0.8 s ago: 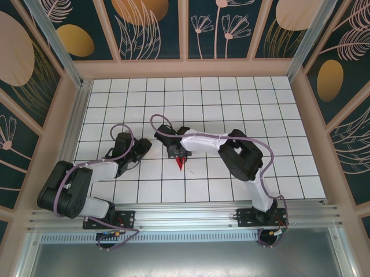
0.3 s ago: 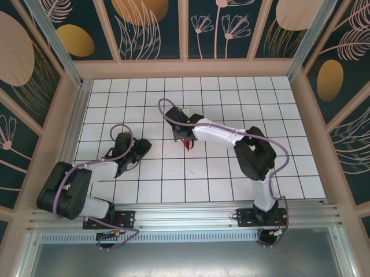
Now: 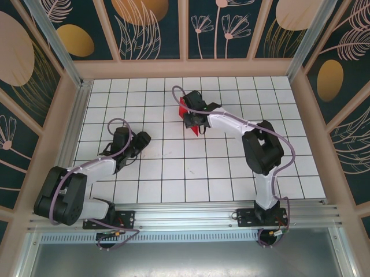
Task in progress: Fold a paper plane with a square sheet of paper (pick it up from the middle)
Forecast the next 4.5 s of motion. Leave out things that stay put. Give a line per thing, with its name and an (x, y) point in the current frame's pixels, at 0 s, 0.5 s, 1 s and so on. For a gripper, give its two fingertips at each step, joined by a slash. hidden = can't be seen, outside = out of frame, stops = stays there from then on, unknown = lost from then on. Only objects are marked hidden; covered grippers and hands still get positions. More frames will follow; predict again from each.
red paper plane: (188, 115) (182, 121) stops
robot's left gripper: (141, 144)/(148, 137) (140, 146)/(148, 139) (140, 146)/(148, 139) (136, 141)/(145, 134) (110, 128)/(127, 117) (87, 136)/(107, 124) (87, 140)/(107, 131) (93, 130)/(114, 125) (94, 129)/(115, 124) (96, 127)/(117, 123)
robot's right gripper: (190, 119)/(191, 119) (183, 126)/(185, 125) (182, 126)/(185, 125) (180, 117)/(189, 113) (226, 88)/(249, 90) (265, 123)/(284, 133) (254, 129)/(274, 134) (250, 124)/(270, 128) stops

